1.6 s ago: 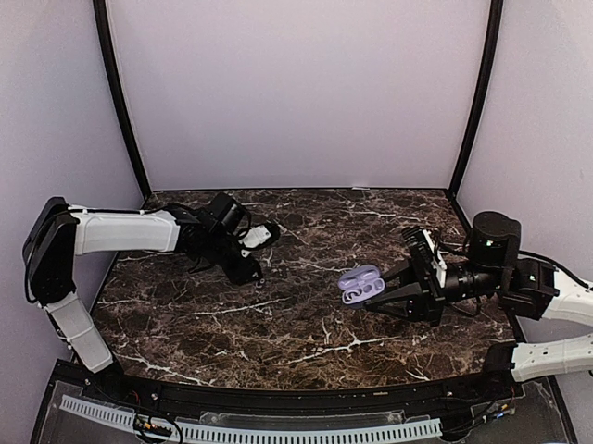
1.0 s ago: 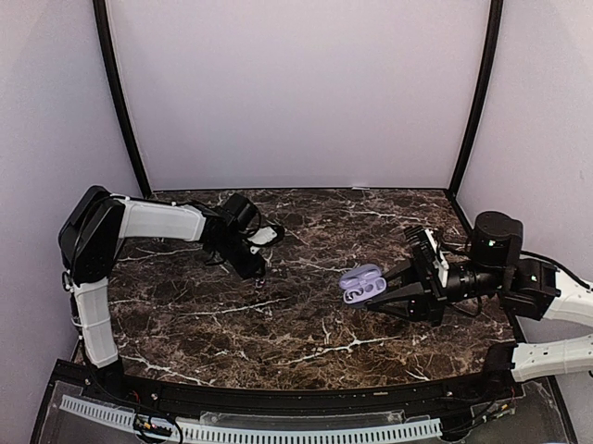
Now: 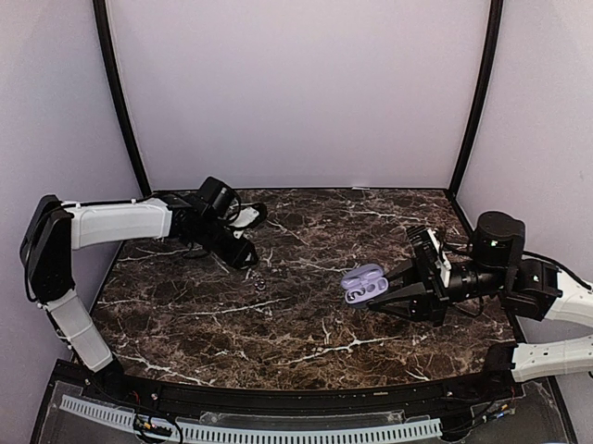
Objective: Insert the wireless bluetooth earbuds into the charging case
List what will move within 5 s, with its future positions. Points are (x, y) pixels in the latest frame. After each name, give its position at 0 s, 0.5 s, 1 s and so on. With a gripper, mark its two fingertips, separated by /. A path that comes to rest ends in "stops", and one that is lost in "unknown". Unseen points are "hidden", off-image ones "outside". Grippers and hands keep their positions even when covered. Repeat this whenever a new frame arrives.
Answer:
robot's left gripper: (249, 256)/(258, 263) (263, 284)/(272, 291) (258, 284)/(268, 290) (258, 281)/(268, 287) (257, 283)/(264, 288) (251, 272)/(260, 278) (262, 280)/(269, 285) (262, 282)/(268, 286) (261, 281)/(266, 284) (259, 281)/(262, 283) (266, 275)/(266, 275)

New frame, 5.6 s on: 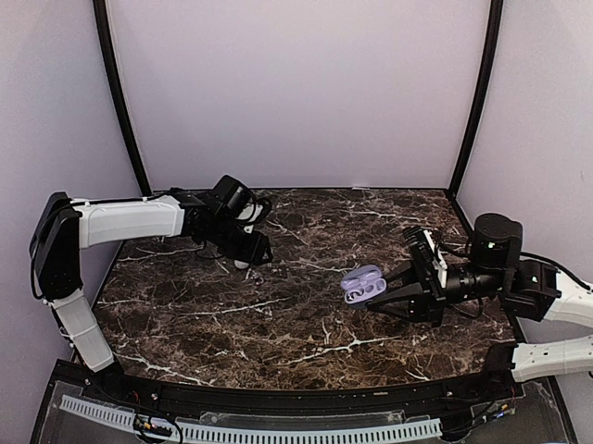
lavender charging case: (363, 286) (367, 284) (368, 282) (369, 283) (369, 283) (369, 283) (365, 275) (368, 269) (373, 267) stops
small shiny earbud: (257, 277) hidden hidden hidden hidden hidden hidden hidden (282, 324) (281, 317) (281, 316)
robot's left gripper: (256, 256)/(272, 260) (249, 279)/(268, 279) (247, 280)/(261, 281) (252, 278)/(263, 279) (247, 277)/(251, 277) (244, 267)/(247, 268) (255, 236)/(258, 236) (279, 299)/(282, 300) (284, 318)/(285, 323) (283, 254)/(288, 293) (273, 233)/(303, 258)
robot's right gripper: (369, 305)/(366, 292) (372, 302)/(370, 289) (373, 301)/(371, 289) (374, 302)/(372, 290) (375, 302)/(373, 290) (375, 302)/(373, 289) (367, 292)/(367, 281) (372, 287)/(372, 275) (376, 286)/(376, 275) stops

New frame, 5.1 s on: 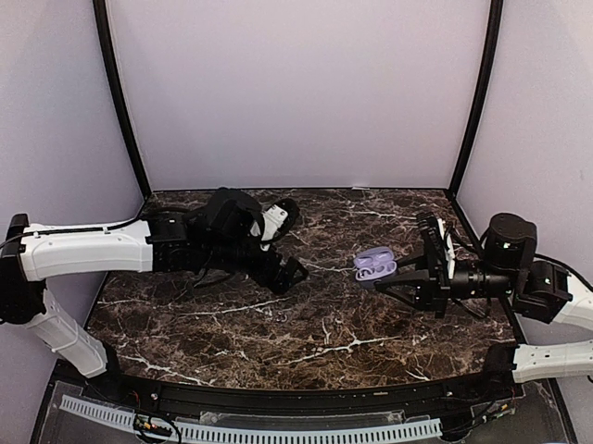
small shiny earbud: (281, 316) hidden hidden hidden (276, 311) (275, 311) hidden hidden hidden (283, 302) (286, 299)
robot's left gripper: (275, 250)/(306, 273) (283, 332)/(306, 340) (280, 327)/(302, 333) (270, 312)/(290, 317) (266, 301)/(272, 308) (265, 315)/(266, 322) (279, 316)/(280, 324) (279, 314)/(279, 321) (278, 308)/(279, 315) (282, 298)/(283, 304) (283, 298)/(285, 307)

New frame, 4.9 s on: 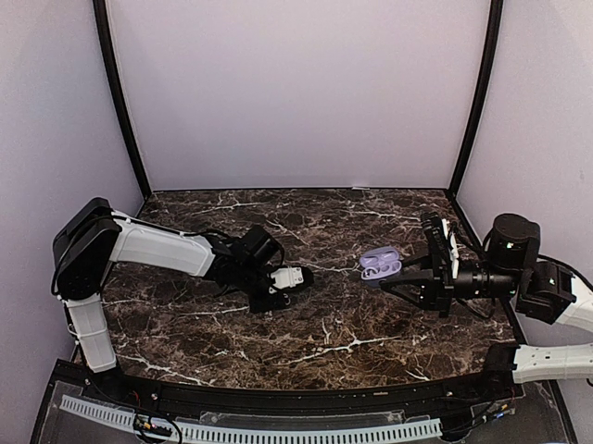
lavender charging case: (381, 265) (382, 264) (383, 262) (388, 254) (390, 251) (392, 250) (392, 250) (392, 249) (388, 252) (379, 259) (364, 279)
small shiny earbud: (285, 300) (289, 296) (330, 294) (333, 293) (332, 293) (332, 293) hidden hidden hidden hidden (317, 231)
robot's left gripper: (283, 299)/(284, 307) (286, 298)/(287, 303) (283, 302)/(283, 308) (324, 266)/(330, 273) (319, 288)/(325, 289) (324, 288)/(331, 288) (325, 291)/(331, 294) (328, 294)/(330, 296) (315, 293)/(315, 293) (284, 256)/(284, 256) (299, 212)/(300, 212)
robot's right gripper: (383, 283)/(384, 271) (383, 281)/(385, 270) (383, 281)/(385, 270) (391, 268)/(393, 258) (392, 266)/(395, 256) (392, 266)/(395, 256) (392, 266)/(395, 256) (392, 265)/(395, 255) (393, 265)/(396, 255) (381, 272)/(384, 263) (370, 296)/(368, 285)

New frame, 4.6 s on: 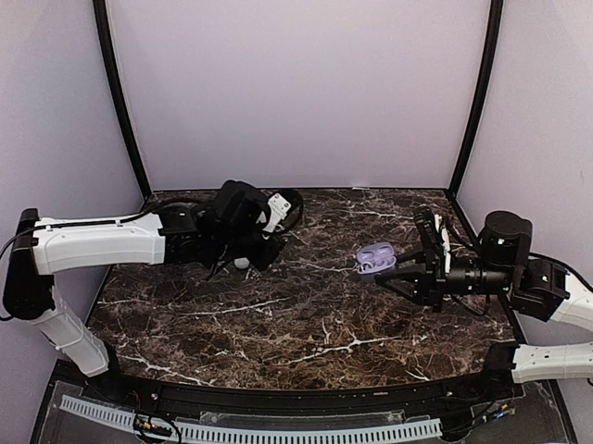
lavender charging case: (376, 261) (360, 286) (364, 262) (364, 250) (360, 245) hidden (377, 234) (384, 236) (388, 238) stops
small shiny earbud: hidden (317, 231) (317, 227) hidden hidden (296, 360) (282, 363) hidden hidden hidden hidden
robot's left gripper: (280, 239)/(280, 239) (310, 222)/(310, 222) (315, 216)/(316, 216) (345, 241)/(346, 241) (361, 242)/(361, 242) (359, 228)/(359, 229) (260, 227)/(295, 264) (267, 377)/(275, 407) (264, 356)/(272, 379) (265, 333)/(275, 353) (249, 305)/(261, 324)
robot's right gripper: (378, 277)/(380, 267) (367, 304)/(364, 293) (368, 280)/(367, 268) (363, 269)/(364, 257) (361, 264)/(362, 252) (362, 267)/(363, 256) (376, 250)/(381, 242) (383, 250)/(388, 243) (387, 252)/(392, 245) stops

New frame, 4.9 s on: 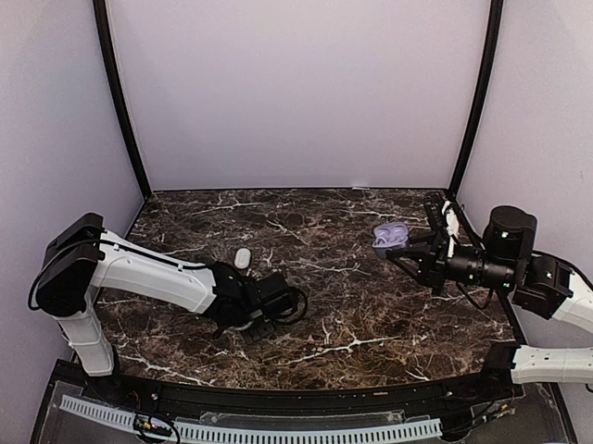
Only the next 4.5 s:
small shiny earbud: hidden (271, 322) (271, 322) (269, 319) (267, 315) (265, 311) (265, 312) (265, 312) (272, 309) (274, 308)
robot's left gripper: (252, 308)/(263, 328) (255, 295)/(268, 311) (243, 299)/(258, 307) (246, 324)/(260, 331) (256, 306)/(270, 313) (252, 295)/(264, 300) (259, 313)/(264, 313) (258, 313)/(259, 313) (266, 303)/(268, 303) (275, 290)/(278, 290)

